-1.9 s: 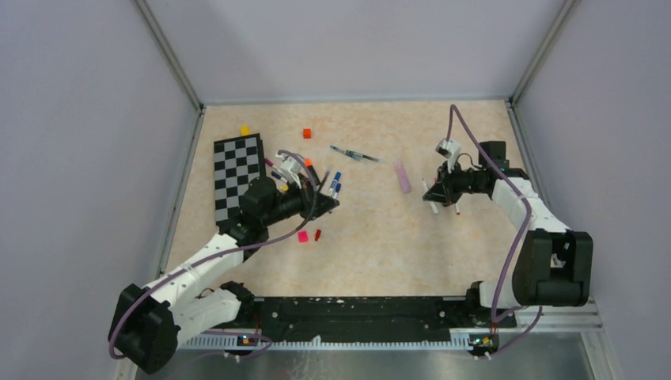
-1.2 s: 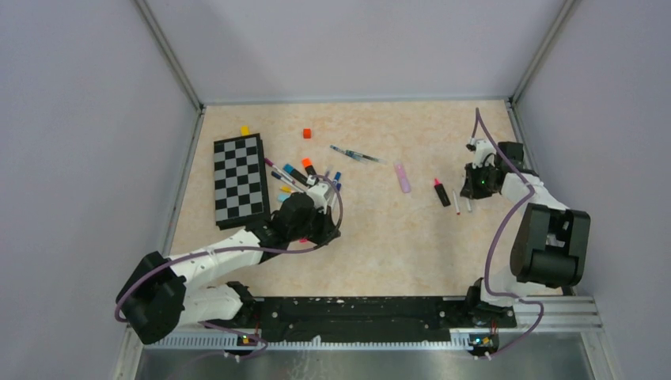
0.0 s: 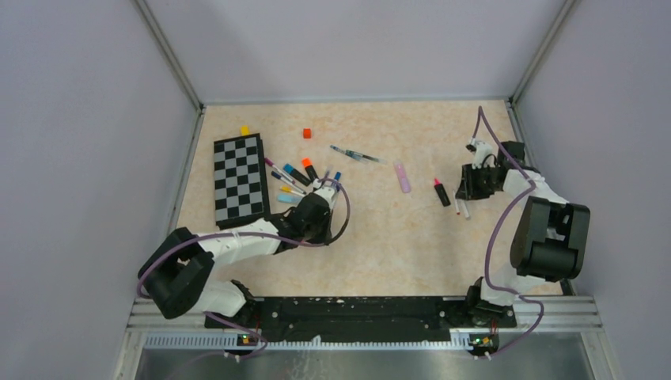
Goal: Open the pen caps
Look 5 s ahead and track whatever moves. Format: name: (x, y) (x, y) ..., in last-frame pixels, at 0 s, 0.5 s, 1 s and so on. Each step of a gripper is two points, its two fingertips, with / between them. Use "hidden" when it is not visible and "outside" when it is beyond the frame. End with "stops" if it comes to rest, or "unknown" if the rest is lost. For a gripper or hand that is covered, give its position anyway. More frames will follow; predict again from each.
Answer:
white marker with blue end: (330, 192) (330, 192) (330, 192) (330, 192) (330, 192) (328, 192) (335, 187) (354, 184) (381, 192) (391, 195) (392, 197)
blue pen cap: (338, 176) (338, 176) (338, 176) hidden hidden hidden hidden (361, 167) (385, 170) (392, 173) (392, 175)
robot's left gripper: (328, 236)/(330, 237) (326, 230)/(332, 232) (331, 189)/(340, 192) (330, 184)/(334, 186) (330, 189)/(334, 190) (331, 191)/(331, 191) (334, 176)/(334, 176) (356, 189)/(356, 189) (383, 190)/(383, 190) (393, 193)/(393, 193) (393, 194)/(395, 195)
robot's right gripper: (457, 196)/(463, 195) (455, 193)/(460, 192) (453, 189)/(458, 187) (451, 189)/(456, 187) (451, 189)/(455, 187) (451, 188)/(455, 186) (446, 187)/(450, 184) (423, 198)/(427, 189) (396, 210)/(397, 201) (388, 209)/(389, 202) (387, 204)/(387, 204)

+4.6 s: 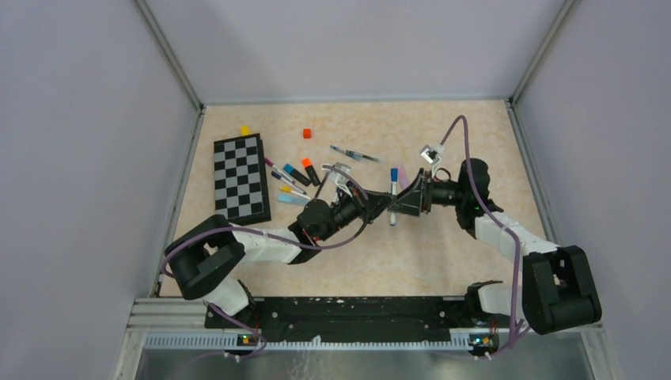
white marker with blue end: (393, 196) (392, 197) (394, 208) (394, 214) (395, 215) (397, 217) (398, 217) (398, 215) (397, 212) (405, 213) (448, 191)
blue pen cap: (394, 174) (391, 175) (390, 189) (389, 196) (389, 196) hidden hidden hidden hidden hidden hidden
robot's left gripper: (395, 196)/(395, 196) (389, 190)/(397, 195) (360, 178)/(375, 192) (365, 185)/(377, 195) (386, 191)/(393, 197) (397, 194)/(398, 195) (399, 198)/(400, 199) (396, 192)/(397, 193) (386, 180)/(388, 181) (341, 123)/(342, 123) (345, 189)/(346, 190)
robot's right gripper: (387, 206)/(388, 202) (387, 206)/(387, 206) (391, 216)/(391, 216) (393, 224)/(393, 223) (393, 224)/(393, 223) (393, 225)/(393, 224) (392, 224)/(391, 216) (390, 215)/(389, 214) (386, 209)/(386, 208) (392, 214)/(392, 213) (443, 189)/(444, 188)

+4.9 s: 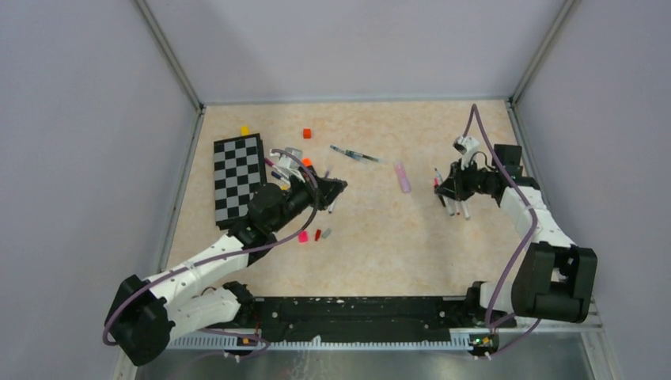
white marker with blue end: (445, 191) (471, 193) (473, 196) (472, 199) stops
robot's left gripper: (344, 182)/(346, 182) (345, 230)/(347, 230) (339, 239)/(341, 239) (340, 238)/(342, 239) (337, 238)/(342, 239) (333, 235)/(341, 237) (317, 209)/(342, 218) (323, 186)/(340, 193) (334, 186)/(344, 191) (334, 192)/(340, 194) (337, 192)/(337, 192)
robot's right gripper: (438, 189)/(439, 189) (466, 192)/(467, 191) (467, 195)/(469, 195) (466, 199)/(469, 199) (464, 200)/(469, 200) (466, 201)/(472, 200) (468, 190)/(474, 188) (446, 190)/(453, 185) (443, 187)/(449, 182) stops

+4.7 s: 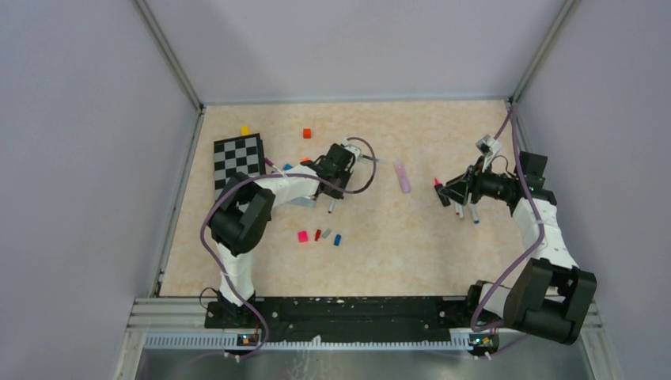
short thin white marker: (334, 198) (335, 197) (367, 195) (389, 205) (392, 203) (393, 207) (392, 214) (391, 215) (388, 213) (387, 213) (412, 208)
dark blue pen cap: hidden hidden (370, 180) (389, 189) (390, 189) (389, 193) (388, 199) hidden hidden hidden hidden
robot's left gripper: (335, 192)/(338, 193) (341, 192)/(341, 192) (373, 192)/(373, 192) (392, 193)/(392, 193) (392, 194)/(393, 195) (369, 190)/(385, 201) (387, 196)/(393, 201) (392, 201)/(395, 203) (388, 196)/(389, 196) (341, 117)/(341, 117) (347, 164)/(348, 165)
robot's right gripper: (439, 189)/(446, 184) (432, 193)/(438, 186) (402, 212)/(404, 203) (387, 213)/(388, 205) (384, 211)/(384, 211) (388, 218)/(388, 218) (385, 224)/(385, 224) (385, 225)/(385, 225) (383, 222)/(383, 222) (381, 224)/(381, 224) (406, 211)/(406, 210)

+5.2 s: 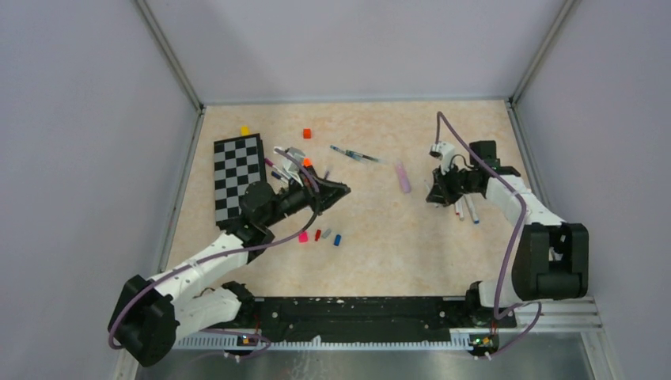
short thin white marker: (436, 195) (477, 195) (479, 200) (477, 203) stops
robot's left gripper: (349, 187)/(350, 188) (361, 231)/(362, 231) (361, 237)/(361, 237) (361, 240)/(362, 240) (362, 243)/(362, 243) (363, 239)/(364, 240) (353, 238)/(357, 240) (349, 236)/(358, 240) (327, 210)/(355, 218) (301, 204)/(324, 192) (296, 203)/(308, 193)
robot's right gripper: (429, 198)/(429, 198) (474, 193)/(474, 193) (477, 203)/(478, 203) (475, 205)/(479, 205) (475, 205)/(479, 204) (472, 197)/(476, 196) (469, 191)/(472, 190) (466, 190)/(470, 189) stops

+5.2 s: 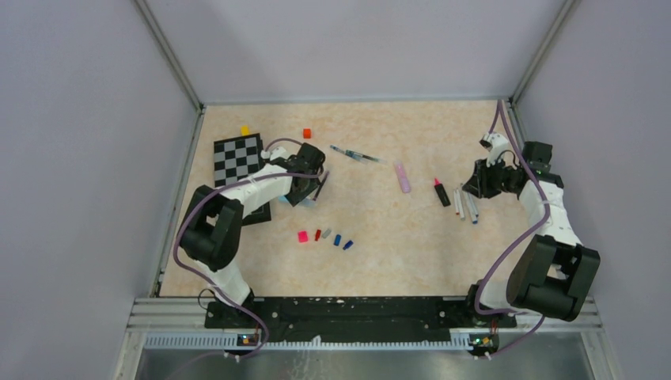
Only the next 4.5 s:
light blue highlighter: (296, 199) (295, 200) (293, 204) (292, 206) (291, 205) (303, 201) (345, 197) (379, 193) stops
robot's left gripper: (296, 199)/(306, 191) (294, 204)/(303, 195) (293, 209)/(302, 202) (293, 212)/(300, 206) (293, 211)/(297, 207) (300, 199)/(304, 196) (350, 207)/(353, 207) (380, 198)/(383, 198) (381, 200)/(385, 199) (385, 201)/(389, 199)
robot's right gripper: (464, 187)/(468, 186) (464, 187)/(468, 186) (464, 187)/(468, 186) (464, 187)/(468, 186) (464, 188)/(468, 186) (462, 188)/(466, 187) (431, 203)/(436, 194) (403, 212)/(407, 200) (390, 211)/(396, 199) (384, 211)/(389, 202)

